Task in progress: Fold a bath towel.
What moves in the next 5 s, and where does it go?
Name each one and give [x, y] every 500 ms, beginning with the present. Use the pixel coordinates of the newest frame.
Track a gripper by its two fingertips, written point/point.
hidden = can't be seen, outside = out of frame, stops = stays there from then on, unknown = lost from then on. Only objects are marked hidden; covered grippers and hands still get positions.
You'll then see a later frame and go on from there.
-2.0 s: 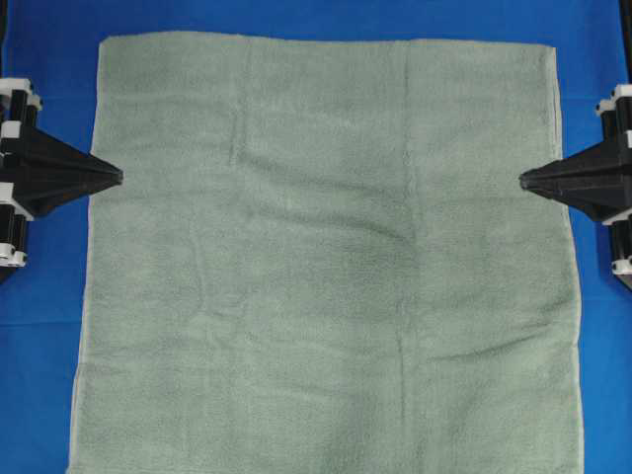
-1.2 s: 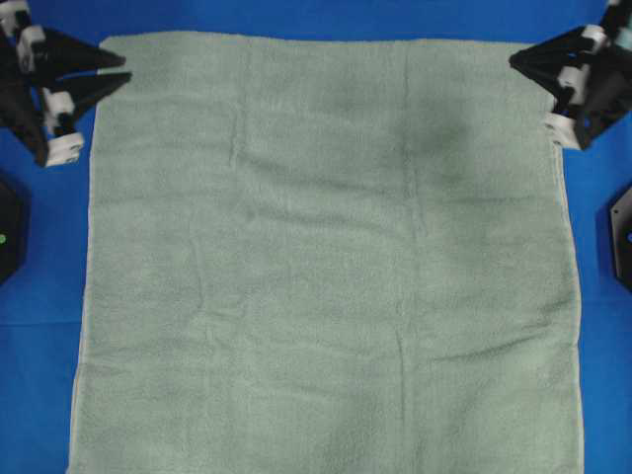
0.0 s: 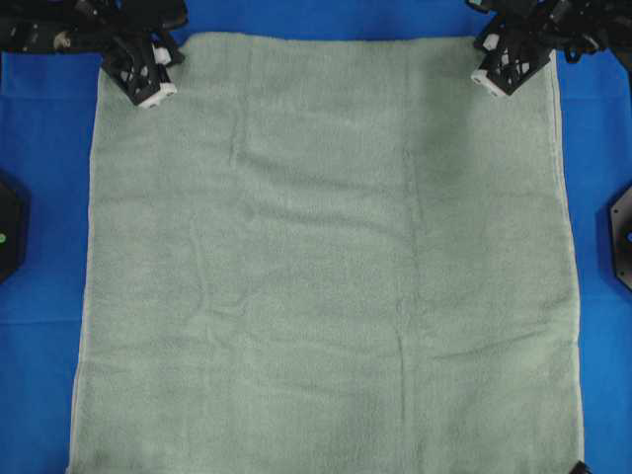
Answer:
green bath towel: [328, 263] [331, 231] [331, 218] [332, 278] [329, 312] [328, 329] [329, 337] stops
robot's left gripper: [171, 50]/[175, 59] outside [159, 37]/[162, 46] [145, 244]/[147, 253] [137, 395]/[137, 405] [147, 464]/outside [148, 447]/outside [159, 399]/[140, 452] [164, 223]/[165, 273] [156, 209]/[160, 252] [148, 230]/[150, 241]
robot's right gripper: [482, 48]/[491, 34] outside [524, 10]/outside [527, 250]/[534, 233] [525, 417]/[528, 397] [532, 466]/[536, 446] outside/[535, 458] [510, 382]/[522, 329] [503, 256]/[529, 214] [500, 242]/[525, 203] [499, 243]/[510, 226]

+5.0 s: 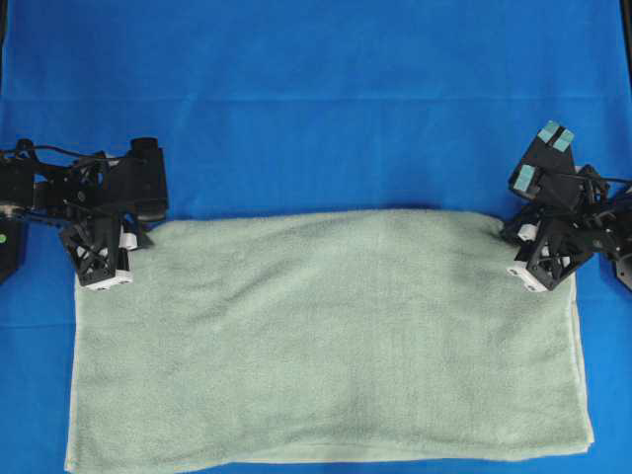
green bath towel: [329, 339] [326, 301] [345, 248] [388, 205] [425, 205] [425, 255] [352, 235] [316, 222] stops
robot's left gripper: [148, 230]/[150, 241] [136, 208]/[137, 222] [141, 252]/[140, 267] [207, 323]/[204, 340] [274, 401]/[270, 420] [328, 461]/outside [193, 276]/[194, 288] [146, 241]/[151, 251] [116, 218]/[137, 265] [118, 203]/[125, 260] [124, 205]/[131, 262]
robot's right gripper: [500, 243]/[510, 226] [526, 199]/[537, 177] [548, 86]/[569, 67] outside [589, 9]/outside [594, 17]/outside outside outside outside [448, 36]/outside [446, 55]/[482, 18]

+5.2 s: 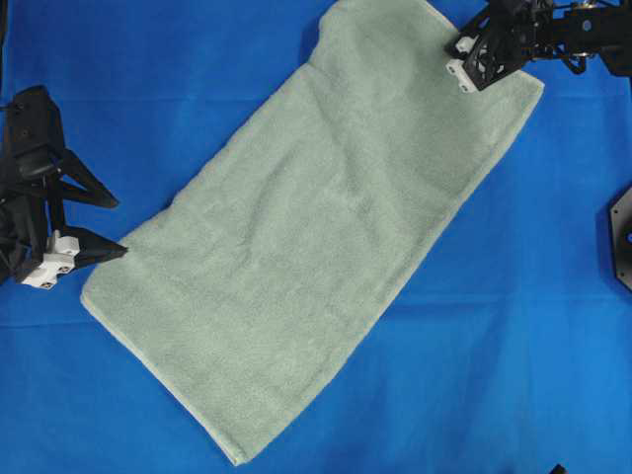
green bath towel: [314, 224] [318, 221] [305, 231] [282, 249] [273, 256] [274, 255] [275, 255] stops
robot's left gripper: [124, 199]/[132, 255] [124, 199]/[132, 254] [123, 199]/[131, 254] [124, 199]/[131, 253] [124, 205]/[130, 260] [125, 204]/[129, 260] [137, 217]/[127, 282] [141, 260]/[114, 326] [178, 346]/[137, 397] [193, 334]/[156, 380] [182, 331]/[174, 341]
robot's right gripper: [448, 53]/[477, 24] [470, 49]/[484, 36] [436, 66]/[452, 50] [333, 188]/[345, 169] [314, 201]/[326, 183] [301, 235]/[328, 189] [381, 164]/[413, 111] [466, 152]/[494, 97] [463, 155]/[491, 101] [453, 167]/[478, 112] [447, 174]/[470, 120]

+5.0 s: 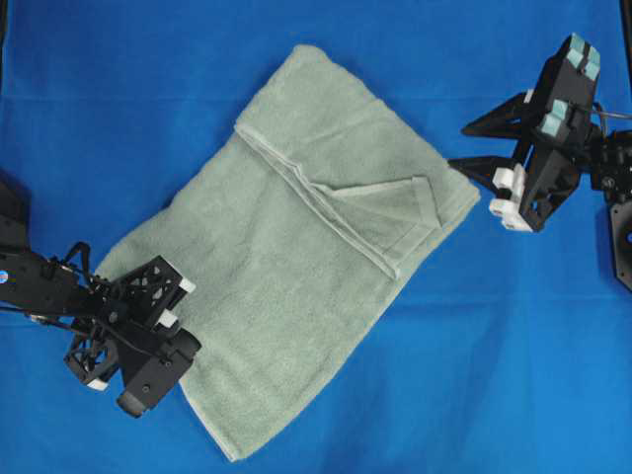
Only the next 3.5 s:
green bath towel: [278, 253] [301, 230] [338, 188] [339, 182] stops
robot's left gripper: [181, 331]/[173, 341] [238, 283]/[230, 295] [360, 125]/[353, 136] [380, 106]/[373, 117] [405, 76]/[372, 123] [327, 76]/[313, 144] [173, 106]/[171, 188] [59, 145]/[52, 214]
robot's right gripper: [448, 174]/[470, 120] [446, 182]/[467, 128] [446, 191]/[465, 136] [448, 193]/[467, 137] [448, 192]/[466, 137] [447, 193]/[461, 131] [509, 160]/[523, 86] [563, 154]/[581, 94]

